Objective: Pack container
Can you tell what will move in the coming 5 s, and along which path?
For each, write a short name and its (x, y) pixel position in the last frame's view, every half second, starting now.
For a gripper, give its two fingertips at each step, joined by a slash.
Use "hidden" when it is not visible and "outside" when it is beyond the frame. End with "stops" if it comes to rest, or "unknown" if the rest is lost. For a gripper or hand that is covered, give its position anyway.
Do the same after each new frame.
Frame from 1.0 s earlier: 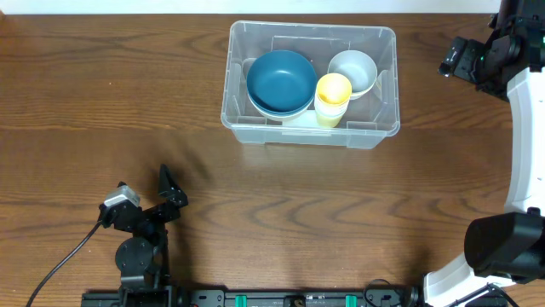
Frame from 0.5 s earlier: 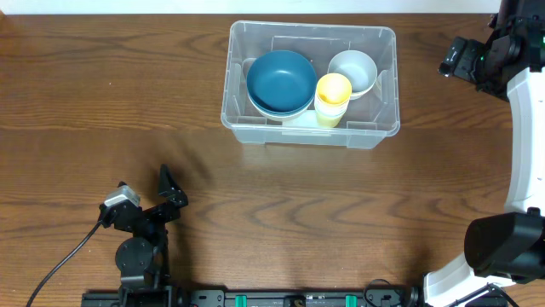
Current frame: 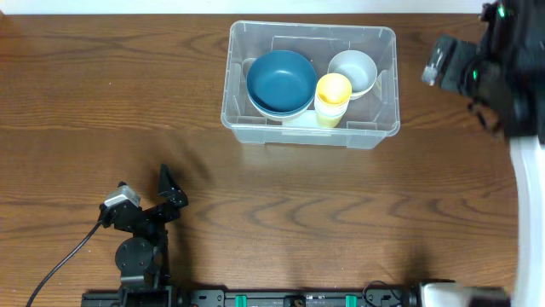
robot's right gripper: (435, 59)/(490, 74) (421, 186)/(474, 197) (411, 159)/(462, 153) (394, 169)/(442, 162) (392, 172)/(437, 169) stops

